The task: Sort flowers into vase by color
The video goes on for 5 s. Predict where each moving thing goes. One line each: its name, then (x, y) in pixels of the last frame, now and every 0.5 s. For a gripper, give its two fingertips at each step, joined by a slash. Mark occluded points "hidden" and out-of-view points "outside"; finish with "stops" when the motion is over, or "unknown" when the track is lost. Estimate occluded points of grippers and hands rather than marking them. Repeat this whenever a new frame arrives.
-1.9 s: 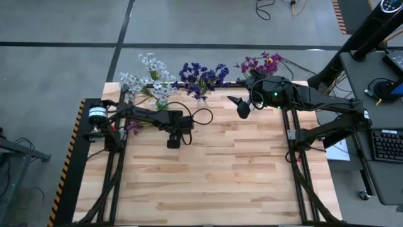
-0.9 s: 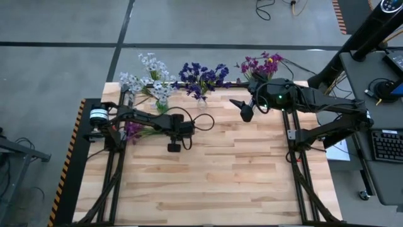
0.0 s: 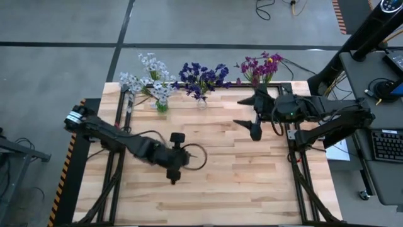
magenta flower sprig: (156, 156) (169, 164) (186, 174) (201, 181) (207, 182) (213, 180) (216, 177) (218, 173) (219, 170) (226, 161) (237, 153)
robot's left gripper: (189, 155)/(189, 155) (183, 171)/(183, 171) (197, 198)/(197, 198) (204, 201)/(204, 201) (210, 200)/(210, 200) (215, 197)/(215, 197) (217, 195)/(217, 195) (217, 195)/(217, 195) (211, 184)/(215, 193) (200, 180)/(206, 195) (206, 183)/(208, 196)
robot's right gripper: (234, 120)/(237, 104) (233, 145)/(236, 129) (225, 156)/(229, 141) (227, 160)/(230, 144) (234, 190)/(231, 173) (222, 192)/(221, 176) (213, 188)/(213, 178) (213, 183)/(213, 182) (215, 179)/(215, 179) (222, 160)/(222, 159) (230, 160)/(230, 159)

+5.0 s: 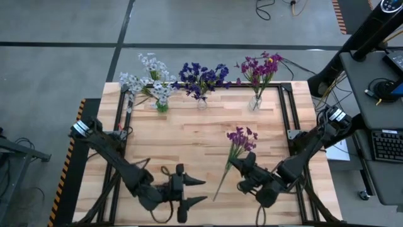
magenta flower sprig: (237, 153) (239, 153) (241, 153) (241, 152) (241, 151) (241, 151) (245, 151) (248, 151) (244, 152) (239, 154) (231, 147)
robot's left gripper: (206, 183)/(208, 196) (215, 176)/(217, 186) (217, 177)/(219, 188) (221, 180)/(223, 191) (228, 180)/(229, 191) (228, 184)/(228, 185) (229, 185)/(229, 185) (223, 175)/(223, 175) (214, 169)/(214, 169) (209, 172)/(209, 172) (201, 163)/(201, 163)
robot's right gripper: (230, 160)/(230, 159) (233, 167)/(233, 167) (234, 165)/(233, 165) (233, 164)/(233, 164) (232, 164)/(232, 164) (231, 163)/(231, 163) (233, 162)/(232, 161) (233, 160)/(234, 157) (234, 159)/(238, 152) (232, 169)/(236, 157) (232, 172)/(235, 159)

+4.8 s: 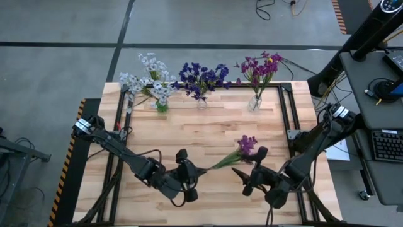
magenta flower sprig: (236, 154) (224, 136) (232, 147) (235, 148) (235, 145) (237, 142) (239, 139) (241, 136) (240, 129) (240, 126) (250, 114)
robot's left gripper: (207, 171)/(207, 171) (198, 160)/(198, 160) (202, 172)/(202, 172) (212, 168)/(212, 168) (212, 168)/(212, 168) (212, 168)/(213, 168) (211, 165)/(213, 169) (204, 166)/(209, 177) (208, 172)/(209, 184) (201, 168)/(201, 179) (186, 151)/(187, 162)
robot's right gripper: (233, 167)/(237, 155) (235, 181)/(235, 166) (226, 175)/(226, 163) (217, 177)/(216, 164) (214, 169)/(214, 160) (213, 163)/(213, 162) (213, 163)/(213, 162) (220, 152)/(220, 151) (227, 138)/(227, 138) (223, 134)/(223, 134) (232, 122)/(233, 122)

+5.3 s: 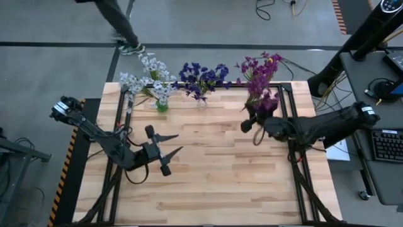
magenta flower sprig: (259, 97) (264, 83) (265, 77) (266, 76) (266, 75) (267, 74) (268, 73) (268, 74) stops
robot's right gripper: (245, 104)/(245, 103) (252, 94)/(252, 94) (258, 88)/(258, 88) (258, 86)/(259, 86) (259, 86)/(260, 85) stops

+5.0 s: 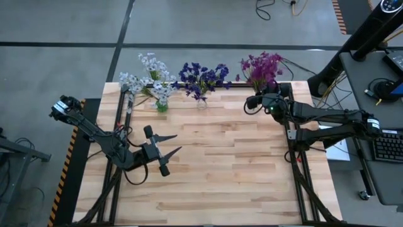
magenta flower sprig: (264, 74) (264, 76) (264, 79) (264, 81) stops
robot's left gripper: (178, 137)/(181, 146) (178, 137)/(182, 146) (178, 137)/(182, 146) (178, 138)/(182, 148) (180, 141)/(183, 151) (180, 141)/(183, 151) (180, 140)/(183, 150) (169, 134)/(169, 145) (156, 123)/(156, 133) (159, 149)/(155, 159) (159, 161)/(155, 170)
robot's right gripper: (257, 86)/(262, 84) (255, 91)/(264, 88) (256, 95)/(266, 91) (256, 98)/(265, 94) (256, 101)/(264, 97) (260, 97)/(268, 91) (262, 95)/(268, 88) (257, 123)/(255, 109) (270, 126)/(268, 112) (267, 130)/(266, 117) (265, 131)/(265, 118)

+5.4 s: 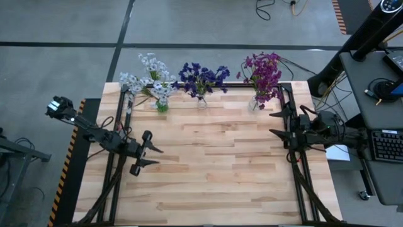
robot's left gripper: (162, 155)/(159, 164) (164, 148)/(160, 157) (167, 145)/(164, 154) (154, 149)/(150, 157) (159, 145)/(156, 154) (160, 146)/(157, 155) stops
robot's right gripper: (266, 130)/(265, 117) (265, 131)/(265, 118) (263, 134)/(263, 120) (268, 132)/(267, 118) (262, 141)/(260, 128) (256, 135)/(257, 122) (255, 133)/(255, 123) (254, 138)/(254, 127) stops

